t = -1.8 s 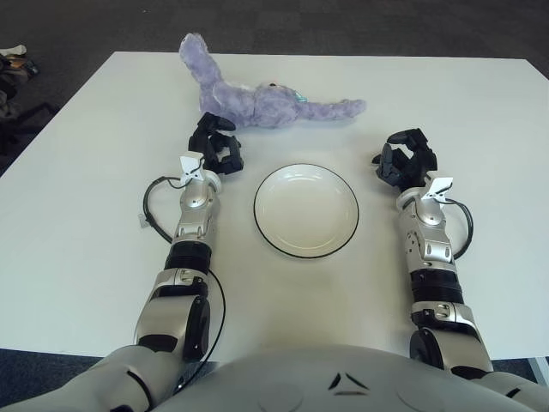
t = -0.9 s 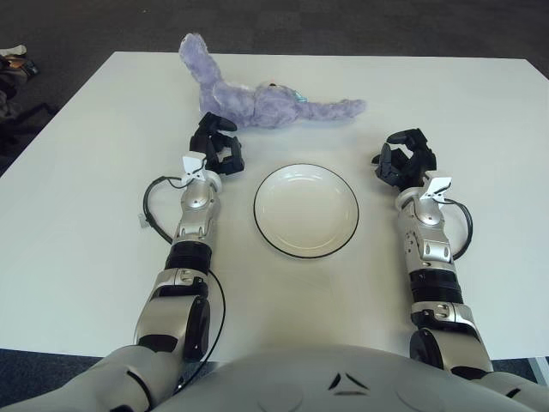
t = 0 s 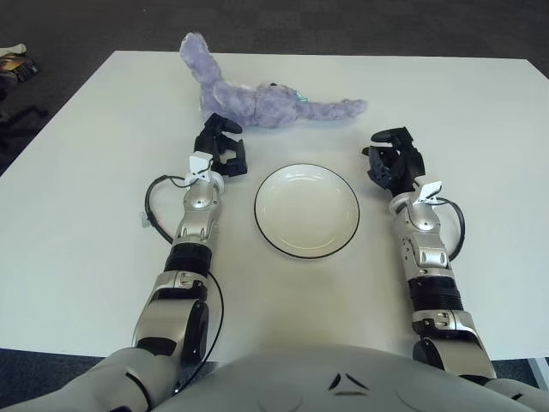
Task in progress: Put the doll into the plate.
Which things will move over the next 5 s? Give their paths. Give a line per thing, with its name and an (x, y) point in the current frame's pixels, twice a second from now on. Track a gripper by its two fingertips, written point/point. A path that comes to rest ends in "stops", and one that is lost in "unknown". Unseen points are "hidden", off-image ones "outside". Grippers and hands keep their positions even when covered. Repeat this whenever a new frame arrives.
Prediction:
left gripper: (241, 139)/(243, 130) (243, 137)/(249, 128) (243, 134)/(250, 122) (238, 132)/(239, 106) (239, 136)/(228, 97) (237, 138)/(221, 93) (238, 139)/(218, 89) (242, 139)/(219, 85) (241, 134)/(223, 74) (239, 128)/(227, 63) (242, 124)/(233, 61)
right gripper: (371, 146)/(371, 138) (373, 143)/(369, 120) (371, 143)/(372, 107) (362, 149)/(378, 103) (358, 149)/(379, 97) (352, 140)/(375, 85) (347, 136)/(369, 80) (342, 135)/(362, 78) (337, 133)/(355, 77) (329, 129)/(346, 72) (322, 123)/(337, 66)

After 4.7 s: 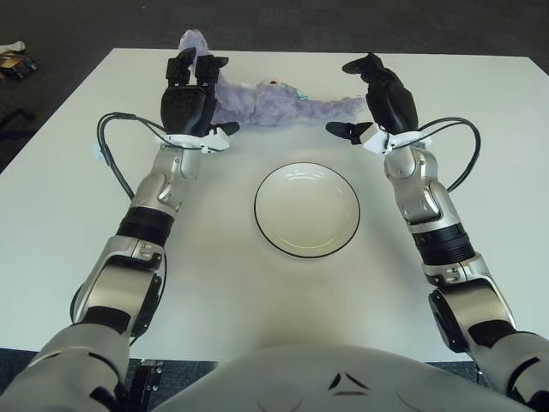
left gripper: (239, 125)/(228, 60) (243, 124)/(236, 61) (247, 122)/(244, 62) (245, 123)/(248, 65) (243, 122)/(246, 66) (241, 126)/(246, 71) (242, 129)/(248, 76) (244, 130)/(249, 78) (246, 131)/(251, 80) stops
right gripper: (326, 126)/(342, 69) (319, 121)/(334, 64) (311, 116)/(325, 59) (305, 111)/(317, 54) (299, 108)/(311, 54) (301, 112)/(310, 60) (299, 115)/(308, 67) (295, 120)/(304, 72) (292, 126)/(302, 79) (294, 133)/(305, 87) (299, 134)/(308, 91)

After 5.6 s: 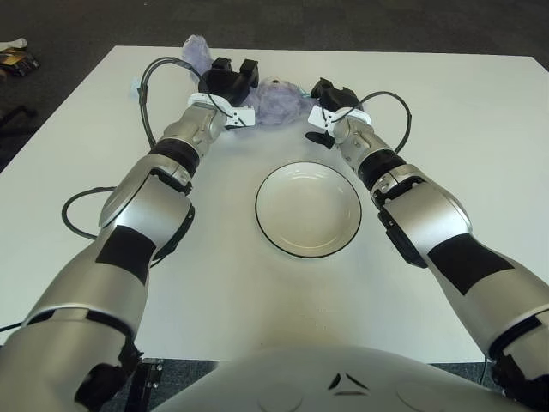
purple plush bunny doll: (261, 97) (261, 100) (261, 102) (261, 103) (264, 106) (269, 111) (274, 116) (278, 120) (282, 120) (285, 120) (287, 120)
left gripper: (249, 124)/(256, 86) (248, 123)/(255, 93) (248, 123)/(255, 96) (248, 124)/(256, 98) (252, 123)/(257, 101) (256, 125)/(259, 108) (258, 127)/(262, 112) (261, 128)/(265, 115) (266, 125)/(270, 113) (273, 122)/(275, 111) (277, 119)/(277, 109)
right gripper: (305, 135)/(311, 95) (305, 135)/(311, 97) (305, 134)/(311, 97) (304, 132)/(311, 95) (307, 125)/(315, 86) (311, 125)/(319, 83) (311, 135)/(316, 91) (308, 149)/(310, 102) (306, 154)/(311, 105) (307, 154)/(313, 104) (305, 148)/(311, 101)

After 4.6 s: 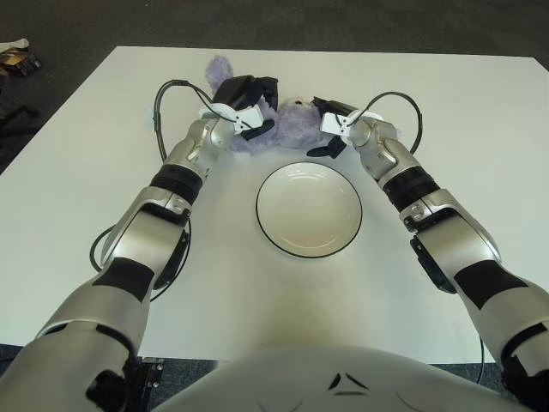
purple plush bunny doll: (286, 120) (288, 120) (290, 119) (292, 119) (294, 119) (296, 119) (297, 119) (299, 119) (301, 120) (301, 119) (301, 115)
left gripper: (274, 122)/(275, 111) (277, 119)/(278, 108) (279, 117)/(279, 107) (281, 117)/(281, 107) (283, 117)/(282, 107) (284, 117)/(284, 107) (285, 117)/(286, 108) (287, 118)/(288, 108) (289, 118)/(289, 109) (289, 119)/(289, 108) (288, 114)/(288, 104)
right gripper: (307, 154)/(313, 104) (304, 147)/(310, 101) (302, 143)/(309, 97) (303, 141)/(310, 93) (304, 140)/(312, 88) (306, 141)/(312, 90) (309, 141)/(313, 96) (311, 138)/(317, 98) (313, 138)/(320, 99) (313, 137)/(322, 99) (315, 133)/(324, 93)

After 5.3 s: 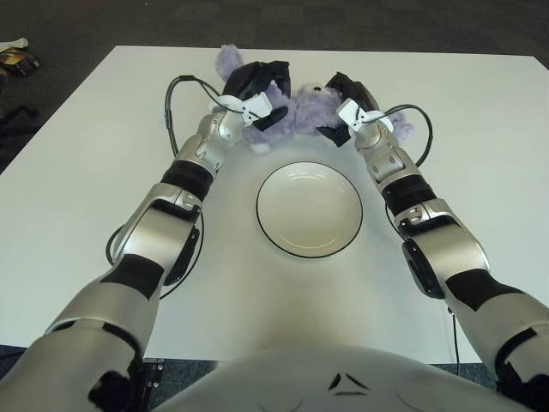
purple plush bunny doll: (302, 110) (306, 101) (310, 102) (314, 107) (317, 117) (318, 127) (319, 142) (319, 154) (320, 162) (320, 167) (319, 172)
left gripper: (287, 108)/(288, 98) (287, 100)/(289, 90) (288, 100)/(290, 89) (288, 105)/(292, 93) (287, 113)/(292, 102) (287, 125)/(293, 113) (285, 142)/(291, 129) (284, 155)/(290, 143) (283, 162)/(289, 151) (282, 166)/(289, 155) (281, 170)/(288, 160)
right gripper: (317, 128)/(326, 87) (322, 121)/(333, 78) (327, 123)/(337, 77) (334, 131)/(342, 82) (340, 142)/(345, 89) (346, 151)/(346, 97) (350, 164)/(347, 110) (354, 177)/(348, 121) (355, 185)/(349, 129) (355, 191)/(349, 134) (355, 197)/(350, 139)

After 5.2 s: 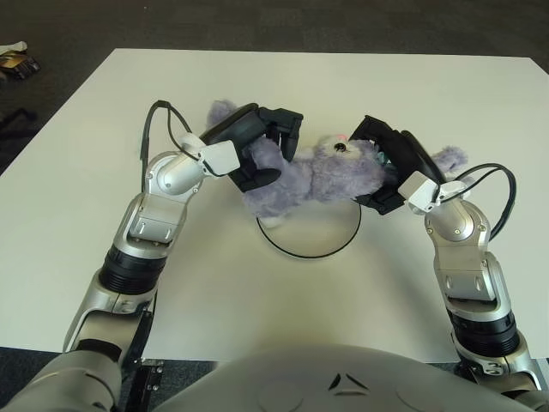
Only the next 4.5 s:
left gripper: (280, 172)/(288, 161) (281, 171)/(291, 157) (281, 170)/(294, 152) (285, 171)/(301, 135) (280, 171)/(302, 114) (267, 161)/(288, 96) (248, 130)/(259, 69) (242, 111)/(243, 56) (239, 99)/(239, 57) (236, 88)/(237, 60)
right gripper: (355, 199)/(350, 141) (351, 194)/(347, 136) (347, 189)/(343, 130) (359, 189)/(349, 126) (375, 190)/(366, 119) (389, 187)/(384, 109) (403, 167)/(400, 92) (405, 145)/(407, 82) (410, 130)/(417, 83) (416, 116)/(427, 85)

